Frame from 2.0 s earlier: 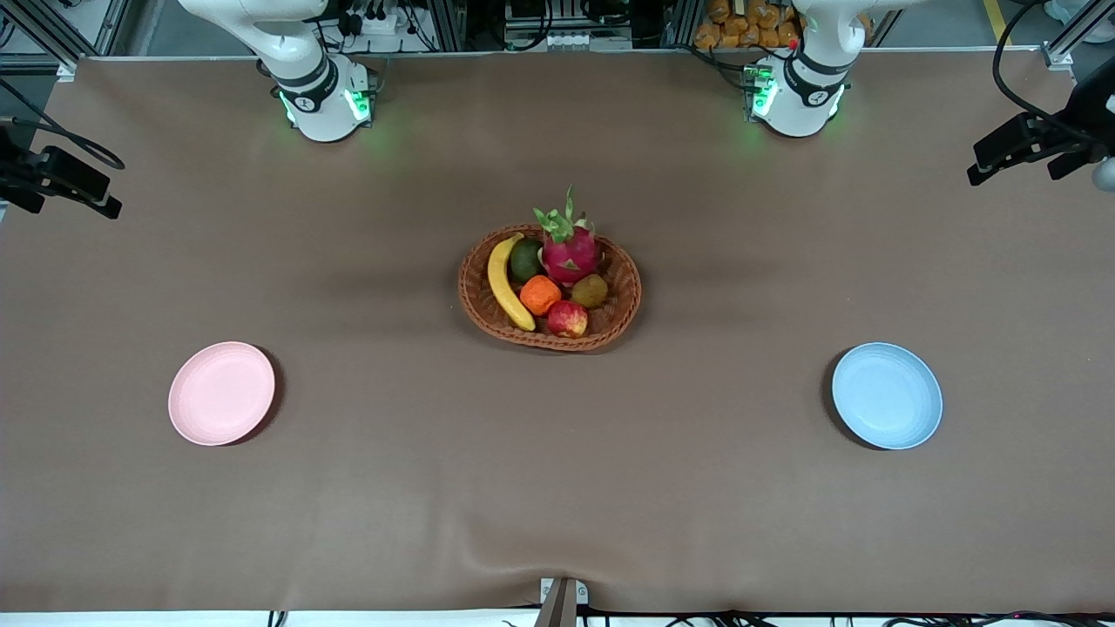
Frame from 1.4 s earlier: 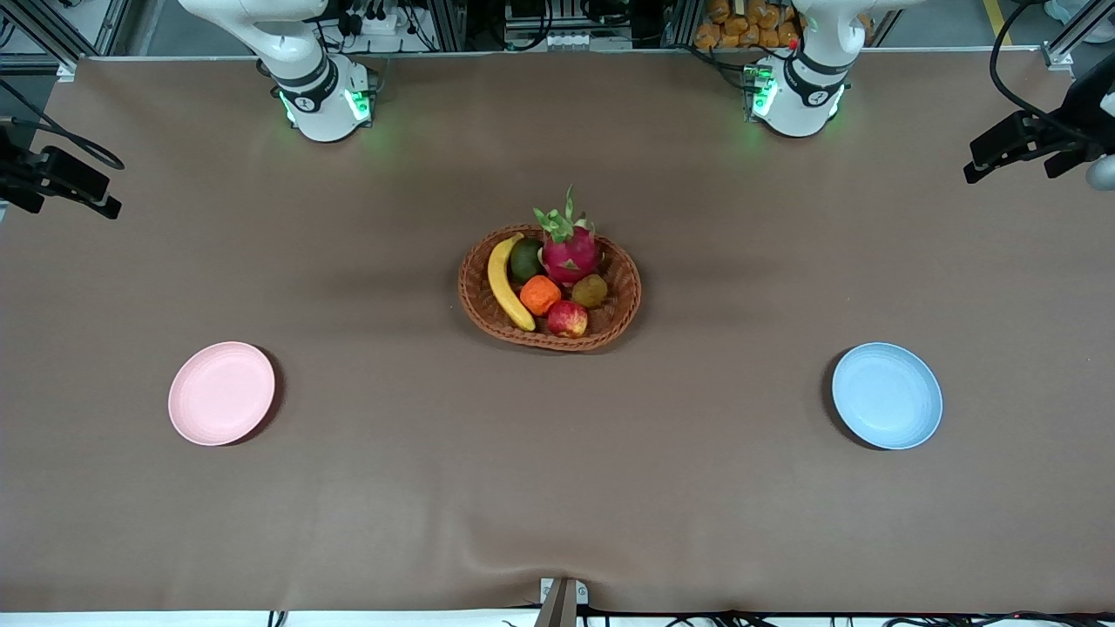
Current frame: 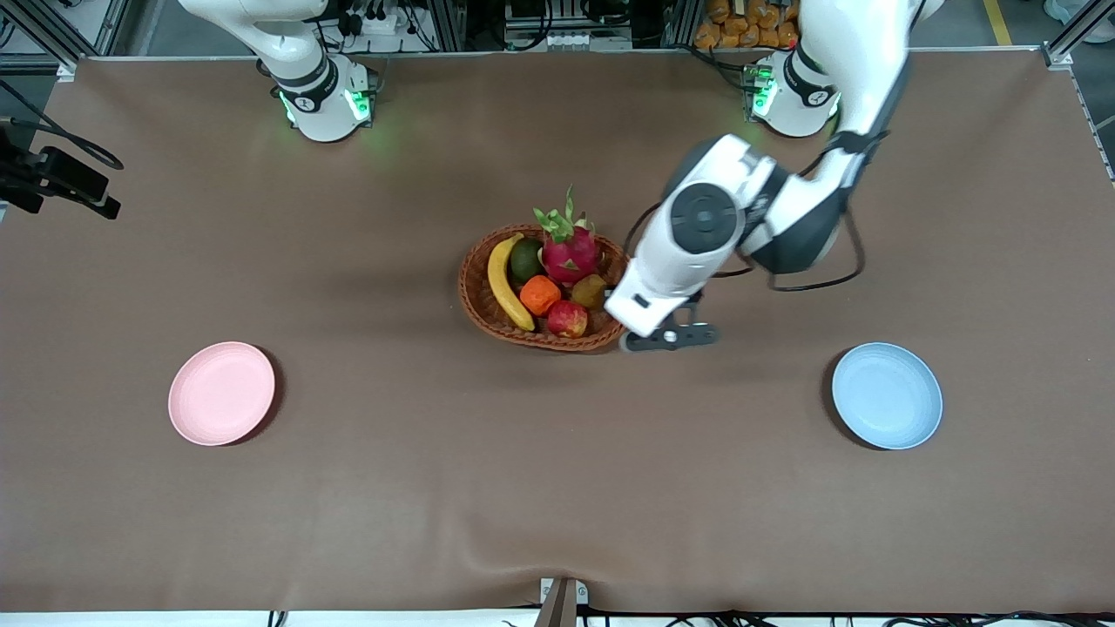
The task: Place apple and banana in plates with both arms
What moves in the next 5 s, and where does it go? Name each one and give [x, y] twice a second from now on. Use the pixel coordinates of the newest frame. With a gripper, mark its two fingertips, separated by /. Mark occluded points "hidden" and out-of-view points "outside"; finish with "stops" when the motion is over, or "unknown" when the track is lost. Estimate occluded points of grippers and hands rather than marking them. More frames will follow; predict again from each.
red apple: [568, 319] [568, 319] hidden hidden hidden hidden [768, 340] [909, 367] [932, 408] [902, 409] [892, 408]
robot's left gripper: [613, 311]/[666, 305] [562, 309]/[611, 303] [546, 314]/[592, 309] [546, 317]/[592, 313] [549, 318]/[586, 315] [551, 320]/[589, 315] [676, 320]/[723, 311] [889, 364]/[937, 362] [917, 405]/[959, 408] [887, 406]/[924, 410] [877, 406]/[913, 409]
robot's right gripper: [43, 207]/[115, 212] [43, 207]/[115, 212] [61, 208]/[132, 211] [98, 209]/[166, 206] [162, 204]/[231, 192] [286, 241]/[348, 223] [358, 276]/[412, 258] [427, 271]/[473, 251] [445, 279]/[492, 269] [475, 273]/[519, 272] [477, 277]/[511, 278]

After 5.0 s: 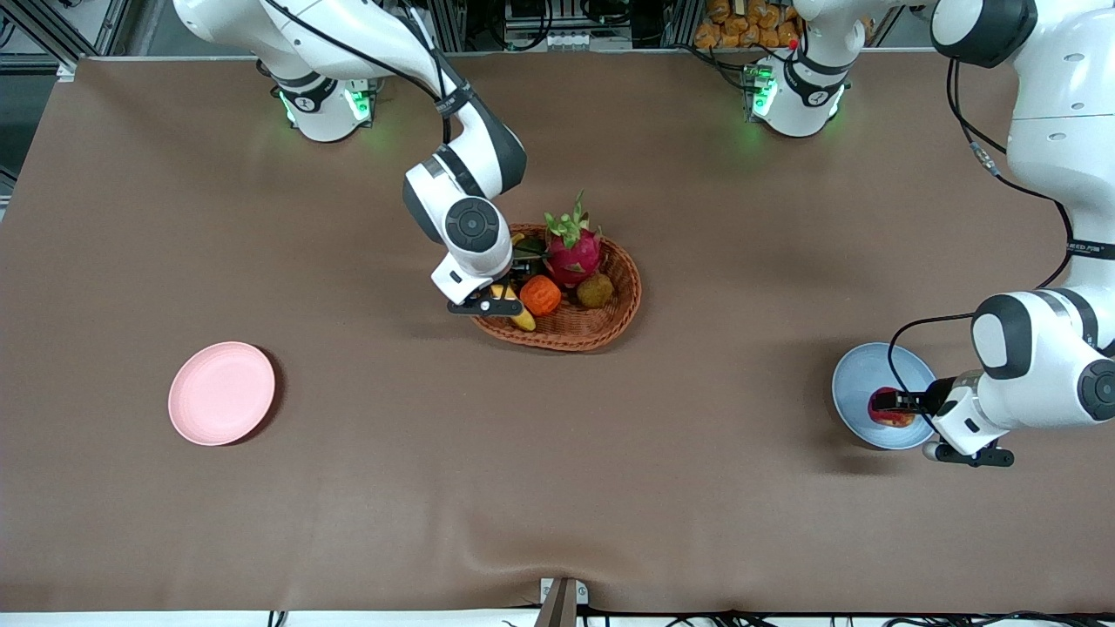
yellow banana: [505, 284] [505, 284] [505, 286] [503, 288] [502, 283] [501, 279] [492, 278] [408, 317] [307, 358] [249, 378] [222, 387]
pink dragon fruit: [571, 249] [571, 249] [571, 249] [573, 251] [580, 257] [587, 263] stops
robot's left gripper: [877, 406]/[913, 409] [886, 407]/[932, 410] [949, 382]/[1007, 387] [1000, 333]/[1067, 332] [1029, 291]/[1105, 287] [1030, 266]/[1109, 262] [1006, 212]/[1087, 207] [986, 191]/[1064, 186] [954, 197]/[1029, 191] stops
robot's right gripper: [477, 277]/[511, 278] [481, 278]/[515, 279] [480, 282]/[513, 283] [476, 288]/[508, 290] [488, 284]/[507, 285] [484, 273]/[504, 274] [475, 264]/[496, 265] [402, 301]/[424, 305] [297, 338]/[318, 344] [217, 367]/[237, 370] [205, 375]/[225, 376]

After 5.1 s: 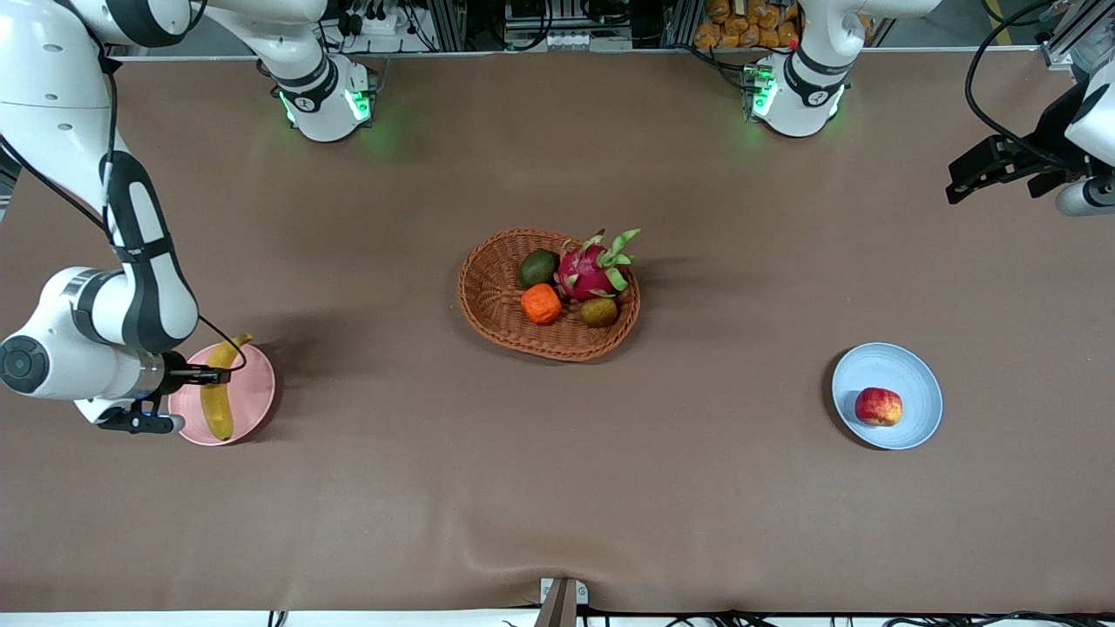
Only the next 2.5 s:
robot's right gripper: [203, 375]/[224, 377] [181, 392]/[229, 393] [207, 381]/[262, 379] [153, 319]/[217, 316] [57, 250]/[126, 246] [15, 190]/[88, 191]

